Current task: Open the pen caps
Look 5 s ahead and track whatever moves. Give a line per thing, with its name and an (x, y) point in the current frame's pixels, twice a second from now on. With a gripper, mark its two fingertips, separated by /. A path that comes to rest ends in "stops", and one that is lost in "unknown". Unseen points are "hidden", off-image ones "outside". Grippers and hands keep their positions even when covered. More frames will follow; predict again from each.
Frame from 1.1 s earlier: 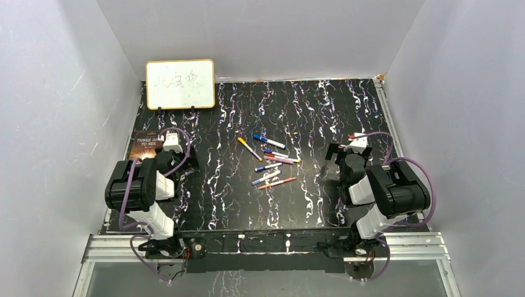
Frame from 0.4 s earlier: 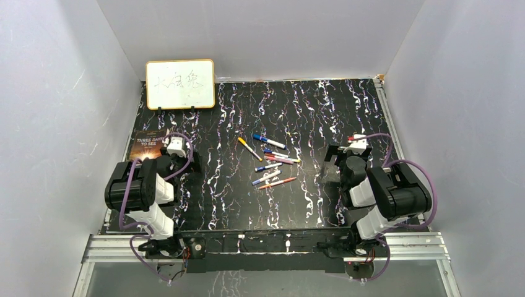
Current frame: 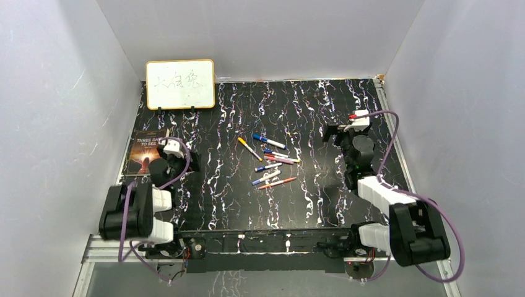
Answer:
robot's left gripper: (179, 148)/(201, 151) (173, 115)/(197, 121) (175, 137)/(194, 131) (192, 158)/(208, 152) (203, 172)/(218, 167) (217, 179)/(235, 173) (222, 178)/(241, 171) (223, 186)/(240, 177) (228, 192)/(243, 182) stops
robot's right gripper: (326, 123)/(351, 122) (307, 122)/(327, 116) (320, 135)/(341, 142) (301, 163)/(317, 171) (300, 179)/(316, 185) (286, 168)/(304, 172) (271, 172)/(293, 165) (272, 177)/(289, 167) (268, 190)/(281, 179) (269, 192)/(279, 181) (275, 188)/(277, 187)

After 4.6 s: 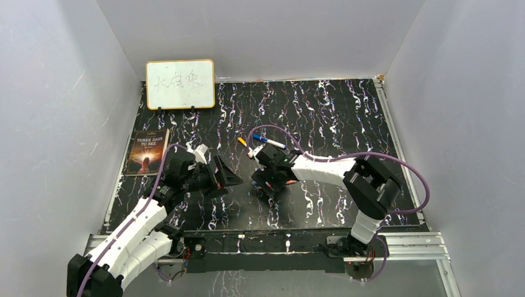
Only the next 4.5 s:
orange and white pen: (279, 185) (278, 189) (276, 193) (276, 194) (274, 197) (274, 190) (273, 180) (269, 178) (269, 165) (269, 167)
robot's left gripper: (228, 191)/(242, 181) (226, 191)/(241, 180) (223, 191)/(239, 180) (221, 192)/(237, 181) (221, 192)/(237, 181) (225, 187)/(239, 176) (232, 175)/(244, 163) (241, 157)/(251, 145) (249, 152)/(259, 141) (254, 155)/(262, 143)
robot's right gripper: (269, 192)/(280, 180) (274, 188)/(277, 186) (271, 193)/(274, 190) (269, 195)/(275, 191) (271, 195)/(272, 194) (266, 195)/(267, 194) (268, 175)/(270, 175) (264, 172)/(265, 172) (266, 159)/(266, 159) (266, 163)/(267, 163)

